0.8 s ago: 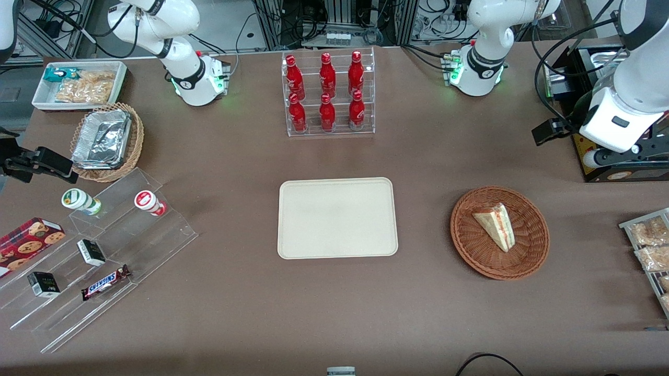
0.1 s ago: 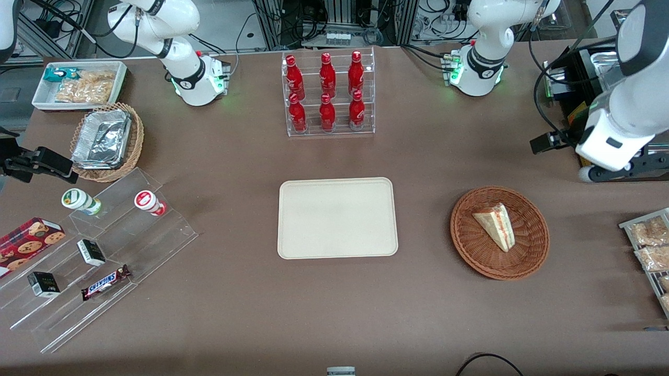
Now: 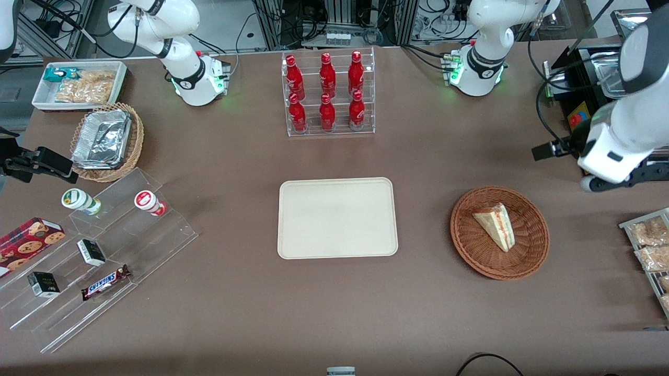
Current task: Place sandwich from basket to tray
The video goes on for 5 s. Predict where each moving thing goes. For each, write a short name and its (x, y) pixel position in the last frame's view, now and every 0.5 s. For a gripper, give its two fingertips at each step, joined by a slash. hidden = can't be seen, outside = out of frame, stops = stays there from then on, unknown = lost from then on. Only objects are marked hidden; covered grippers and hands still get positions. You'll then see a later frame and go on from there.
wrapped triangular sandwich: (495, 226) (495, 226) (495, 226) (495, 226) (492, 227) (477, 231) (425, 224) (358, 213) (341, 221) stops
gripper: (537, 155)/(577, 145) (509, 203)/(538, 191) (497, 227)/(518, 207) (489, 230)/(510, 210) (490, 227)/(499, 218) (487, 227)/(491, 224) (413, 214)/(418, 211) (350, 197)/(356, 195) (334, 210)/(341, 208) (327, 216)/(348, 210) (343, 229)/(372, 218)

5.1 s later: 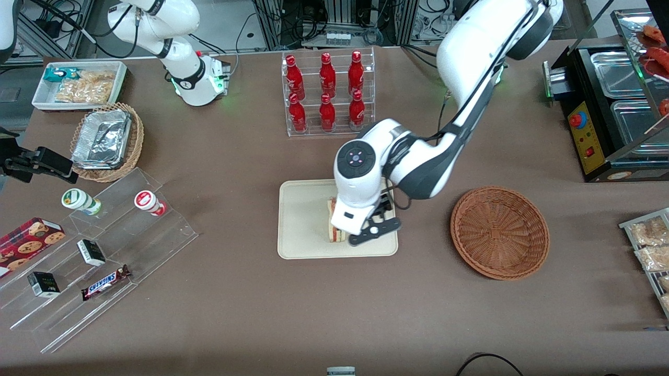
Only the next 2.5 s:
gripper: (349, 228)/(379, 217) (440, 218)/(475, 205) (516, 185)/(556, 175) (529, 148)/(572, 138) (535, 120)/(580, 114) (539, 119)/(583, 114)

